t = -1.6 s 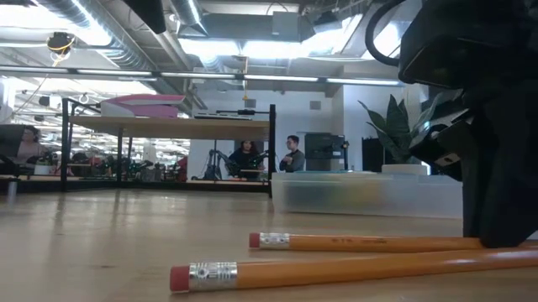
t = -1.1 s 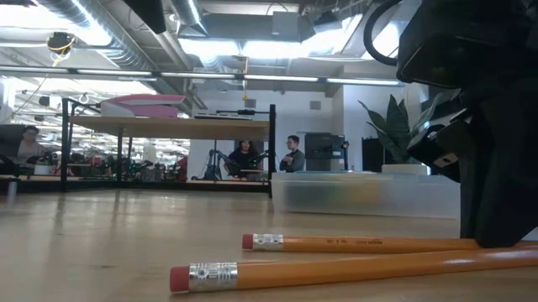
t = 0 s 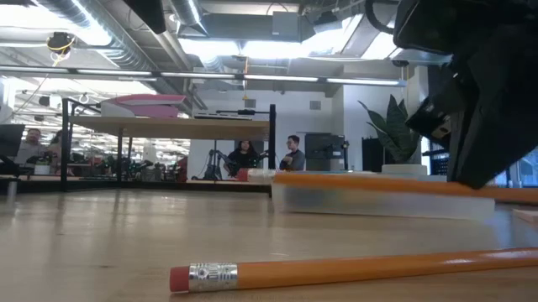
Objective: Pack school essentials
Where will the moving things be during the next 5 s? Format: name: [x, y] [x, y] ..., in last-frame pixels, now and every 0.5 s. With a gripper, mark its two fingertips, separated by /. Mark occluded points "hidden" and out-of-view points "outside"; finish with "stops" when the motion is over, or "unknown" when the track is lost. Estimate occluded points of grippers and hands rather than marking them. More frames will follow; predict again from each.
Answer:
orange pencil with red eraser: [397, 185] [415, 227] [416, 228] [416, 228] [416, 228] [416, 228] [416, 228] [415, 228] [414, 205] [419, 155] [398, 130]
robot's left gripper: [159, 31]/outside [159, 31]/outside [161, 32]/outside [170, 36]/outside [181, 28]/outside [182, 28]/outside stops
robot's right gripper: [459, 183]/[454, 185] [412, 119]/[411, 121] [435, 99]/[434, 99] [454, 91]/[453, 91] [483, 111]/[465, 125] [473, 188]/[447, 192] [476, 240]/[450, 237] [454, 237]/[449, 237] [449, 215]/[445, 216] [450, 159]/[447, 160] [420, 131]/[418, 132]

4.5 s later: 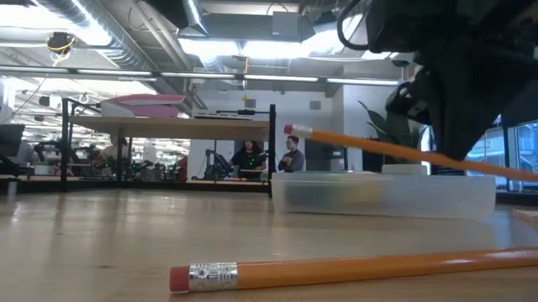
orange pencil with red eraser: [419, 155] [398, 130] [380, 159] [382, 195] [382, 209] stops
orange pencil with red eraser: [363, 268] [363, 268] [363, 268] [363, 268] [363, 268] [363, 268] [363, 268] [363, 268] [366, 274] [369, 279] [372, 284]
robot's left gripper: [184, 26]/outside [184, 26]/outside [184, 26]/outside [184, 26]/outside [184, 26]/outside [185, 26]/outside [183, 24]/outside [185, 23]/outside [183, 23]/outside [176, 18]/outside [176, 18]/outside
robot's right gripper: [450, 159]/[447, 160] [420, 131]/[418, 132] [399, 158]/[398, 158] [407, 176]/[406, 176] [417, 175]/[414, 176] [525, 101]/[523, 101] outside/[521, 61] outside/[474, 136] outside/[483, 238] outside/[483, 270] [513, 277]/[508, 276]

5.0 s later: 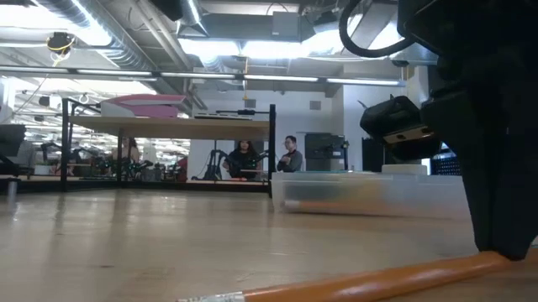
orange pencil with red eraser: [372, 284] [381, 286] [387, 287] [388, 289] [388, 289] [388, 289] [388, 289] [388, 289] [399, 289] [413, 290] [427, 290]
robot's right gripper: [513, 277]/[508, 276] [509, 269]/[503, 267] outside/[536, 263] outside outside outside outside outside outside outside outside

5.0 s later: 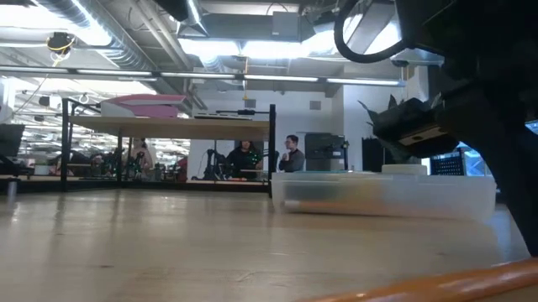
orange pencil with red eraser: [427, 290] [416, 288] [402, 287] [417, 290] [417, 290] [417, 290] [382, 289] [350, 289] [338, 263] [335, 249] [339, 229]
robot's left gripper: [182, 18]/outside [183, 19]/outside [186, 20]/outside [188, 21]/outside [189, 21]/outside [189, 21]/outside [191, 22]/outside stops

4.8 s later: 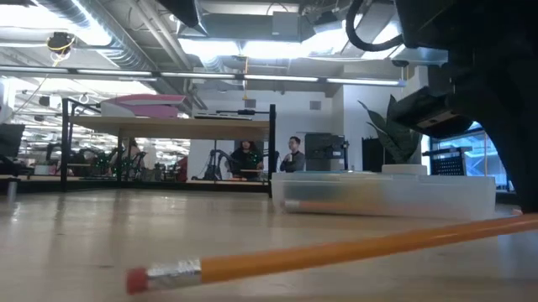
orange pencil with red eraser: [340, 252] [338, 195] [345, 173] [344, 168] [341, 183] [337, 220] [335, 218] stops
robot's right gripper: outside [496, 170]/[495, 170] [439, 121]/[439, 121] [428, 117]/[428, 117] [446, 121]/[446, 121] [462, 203]/[462, 203] [458, 199]/[458, 199] [381, 171]/[370, 173] [335, 198]/[318, 197] [323, 214]/[310, 209] [318, 220]/[313, 218]

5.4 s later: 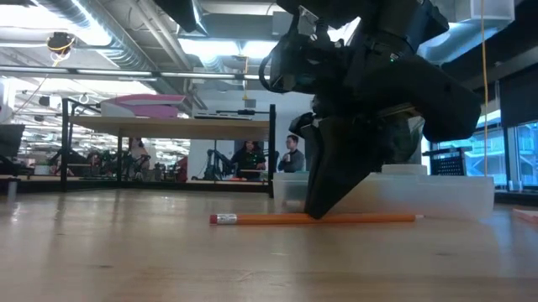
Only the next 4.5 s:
orange pencil with red eraser: [318, 218] [316, 218] [339, 220] [350, 221] [359, 221] [363, 219] [367, 218] [369, 206] [369, 181] [366, 156]
robot's right gripper: [314, 218]/[313, 217] [312, 217]/[310, 216] [337, 226]/[333, 225] [359, 232]/[354, 231] [360, 232]/[354, 232] [363, 225]/[359, 224] [363, 220]/[359, 219] [363, 218]/[358, 217] [367, 164]/[363, 166] [351, 146]/[350, 148]

